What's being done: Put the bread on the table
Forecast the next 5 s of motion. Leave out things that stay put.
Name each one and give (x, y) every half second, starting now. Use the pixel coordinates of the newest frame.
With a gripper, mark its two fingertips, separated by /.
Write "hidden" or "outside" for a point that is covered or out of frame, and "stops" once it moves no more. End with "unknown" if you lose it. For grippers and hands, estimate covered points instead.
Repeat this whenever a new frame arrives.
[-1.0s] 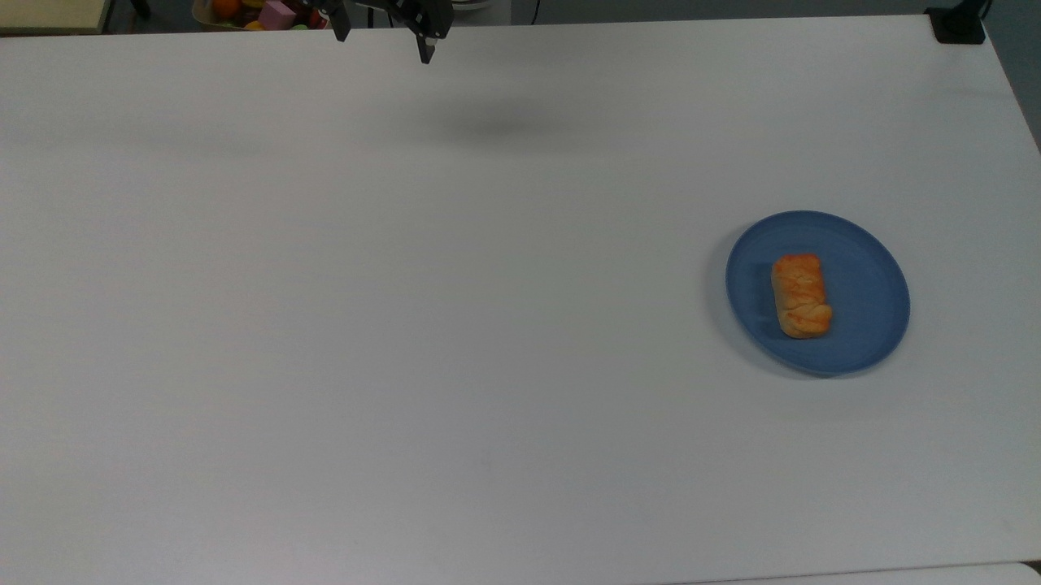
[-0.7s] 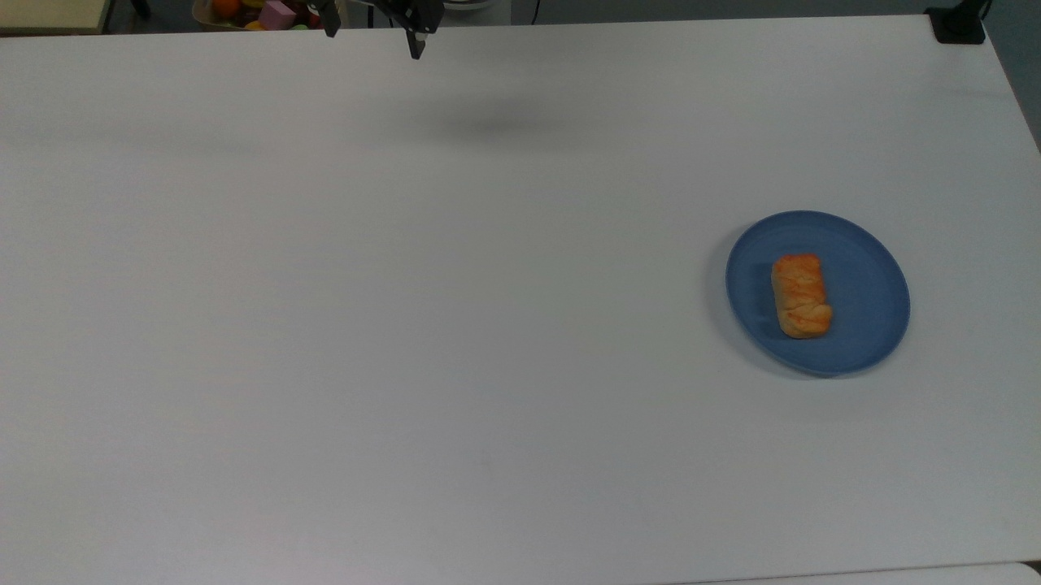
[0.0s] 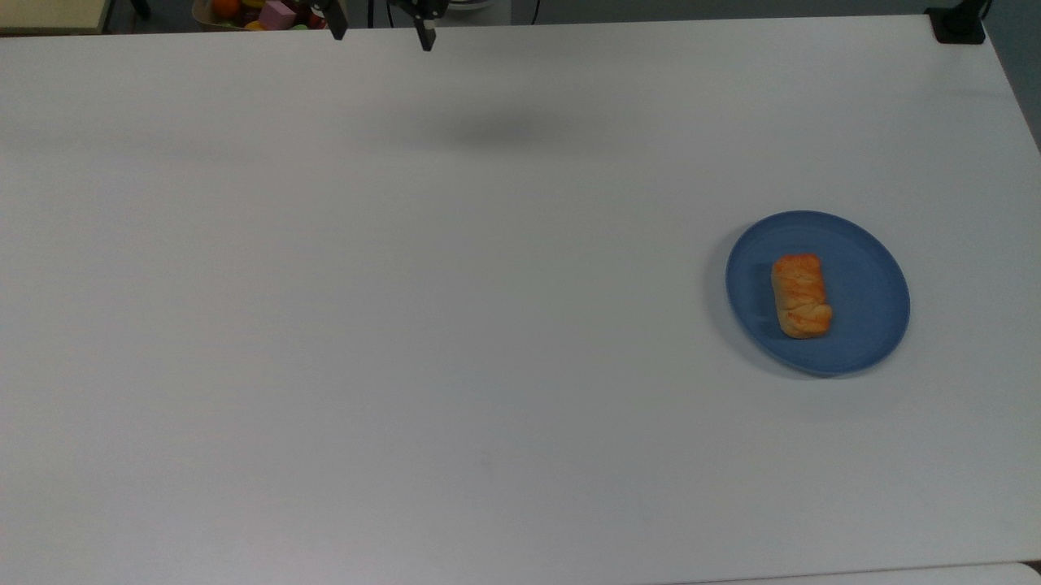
golden bread pastry: (800, 296) (800, 296) (800, 296) (800, 296) (800, 296) (805, 294) (808, 297) (815, 299) (766, 261) (578, 168) (330, 142)
gripper: (347, 38)/(428, 48) (475, 98)/(563, 93) (639, 202)/(727, 199) (743, 247)/(825, 245) (758, 270)/(831, 268) (767, 278)/(828, 277) (794, 281)/(811, 281) (809, 282)/(820, 281) (767, 243)/(777, 244) (583, 147)/(592, 147) (322, 127)/(330, 127)

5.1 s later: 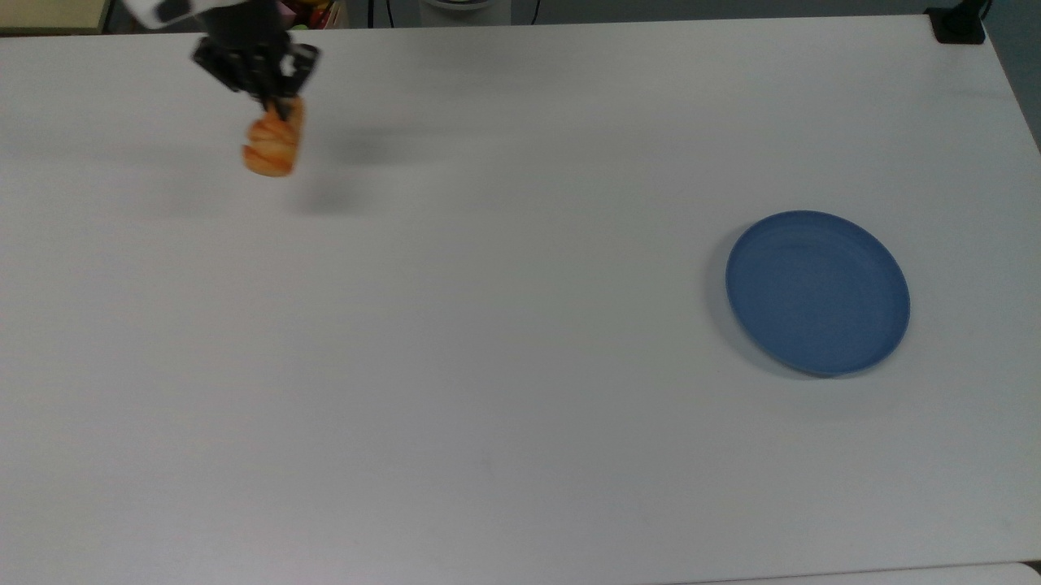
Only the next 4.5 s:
golden bread pastry: (275, 136) (153, 135) (116, 153) (108, 143) (113, 142) (109, 141) stops
gripper: (276, 118)/(284, 119) (145, 115)/(152, 116) (113, 137)/(120, 138) (81, 127)/(113, 130) (67, 126)/(133, 131) (63, 125)/(128, 131) (61, 103)/(128, 106) (157, 42)/(236, 42) (301, 55)/(385, 61) (328, 67)/(412, 72)

